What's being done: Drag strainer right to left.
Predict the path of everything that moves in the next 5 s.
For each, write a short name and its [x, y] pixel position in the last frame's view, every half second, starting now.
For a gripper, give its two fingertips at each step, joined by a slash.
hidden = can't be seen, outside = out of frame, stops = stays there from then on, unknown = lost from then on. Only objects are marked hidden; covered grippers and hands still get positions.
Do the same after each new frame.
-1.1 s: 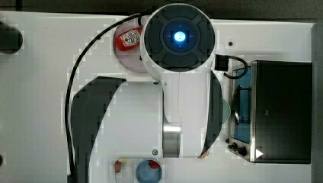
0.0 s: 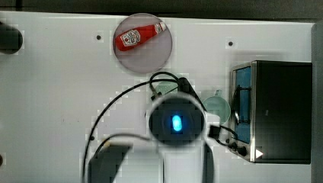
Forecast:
green oval strainer: [173, 105] [173, 105] [172, 105] [169, 107] [166, 109] [153, 110] [134, 111] [105, 111] [95, 107] [86, 104] [73, 107]
robot gripper: [167, 116]/[176, 117] [164, 99]/[171, 99] [165, 101]/[172, 101] [159, 105]/[165, 105] [152, 108]/[158, 108] [137, 109]/[143, 109] [117, 110]/[123, 110] [90, 107]/[96, 107] [79, 106]/[85, 106] [68, 104]/[74, 104] [55, 107]/[61, 107]

